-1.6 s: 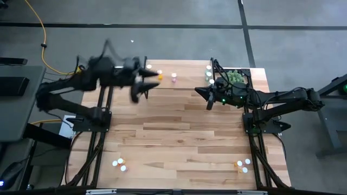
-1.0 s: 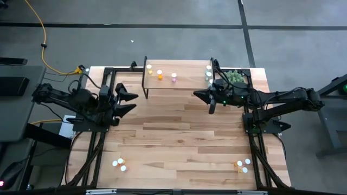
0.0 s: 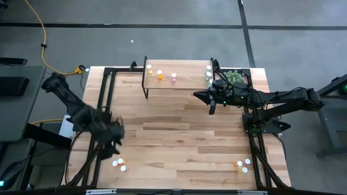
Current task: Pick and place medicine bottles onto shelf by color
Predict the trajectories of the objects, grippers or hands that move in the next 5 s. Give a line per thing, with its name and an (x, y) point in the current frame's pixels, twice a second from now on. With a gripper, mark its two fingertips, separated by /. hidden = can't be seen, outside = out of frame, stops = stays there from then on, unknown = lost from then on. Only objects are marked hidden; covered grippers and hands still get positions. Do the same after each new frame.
orange medicine bottle with white cap: (117, 164) (117, 164) (117, 164) (117, 164) (117, 164) hidden hidden hidden hidden hidden (138, 119)
robot's left gripper: (121, 146)/(120, 154) (112, 156)/(111, 165) (112, 158)/(112, 167) (115, 160)/(115, 169) (116, 161)/(116, 170) (116, 161)/(115, 170) (116, 161)/(116, 168) (116, 162)/(116, 166) (108, 162)/(108, 167) (113, 149)/(113, 153) (138, 120)/(138, 123)

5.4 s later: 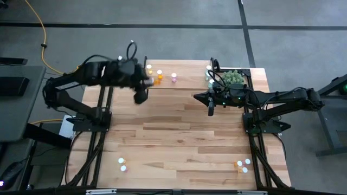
orange medicine bottle with white cap: (155, 82) (160, 77) hidden hidden hidden (161, 80) stops
robot's left gripper: (153, 80)/(154, 84) (156, 78)/(157, 82) (158, 80)/(159, 83) (160, 79)/(160, 83) (158, 78)/(159, 83) (157, 76)/(158, 84) (150, 78)/(154, 84) (145, 84)/(146, 92) (141, 88)/(141, 96) (141, 96)/(141, 97) (141, 98)/(141, 98)

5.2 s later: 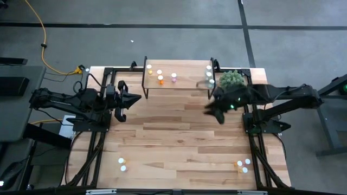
orange medicine bottle with white cap: (238, 164) (238, 164) (238, 164) hidden hidden hidden (196, 129) (193, 104) hidden hidden (197, 86)
robot's right gripper: (203, 114)/(204, 109) (229, 152)/(235, 148) (234, 162)/(241, 158) (234, 168)/(241, 164) (236, 166)/(240, 163) (236, 167)/(239, 165) (208, 150)/(210, 147) (193, 101)/(196, 98) (196, 86)/(200, 84) stops

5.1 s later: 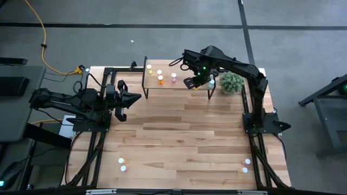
orange medicine bottle with white cap: (197, 86) (196, 86) (196, 83) (197, 81) (198, 79) (196, 79) (195, 79) stops
robot's right gripper: (196, 88)/(200, 86) (196, 88)/(199, 87) (195, 86)/(199, 85) (194, 83)/(198, 81) (196, 78)/(200, 77) (194, 78)/(198, 77) (193, 78)/(197, 76) (193, 79)/(197, 77) (192, 78)/(196, 77) stops

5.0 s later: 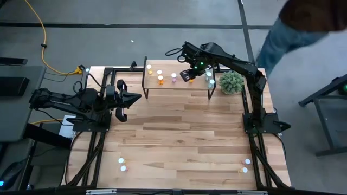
robot's right gripper: (190, 78)/(194, 76) (190, 77)/(198, 72) (186, 75)/(193, 69) (191, 88)/(198, 82) (185, 86)/(195, 84) (189, 83)/(199, 82) (189, 80)/(198, 79) (192, 78)/(196, 78) (192, 79)/(196, 78) (192, 78)/(195, 78) (189, 79)/(191, 78)

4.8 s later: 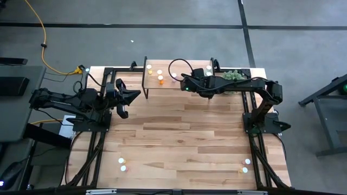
orange medicine bottle with white cap: hidden hidden (182, 66) (175, 63) (162, 61) hidden hidden hidden hidden hidden hidden
robot's right gripper: (192, 79)/(195, 78) (188, 78)/(191, 77) (180, 68)/(183, 67) (174, 64)/(176, 63) (163, 62)/(165, 60) (161, 66)/(163, 65) (162, 67)/(165, 66) (162, 68)/(165, 67) stops

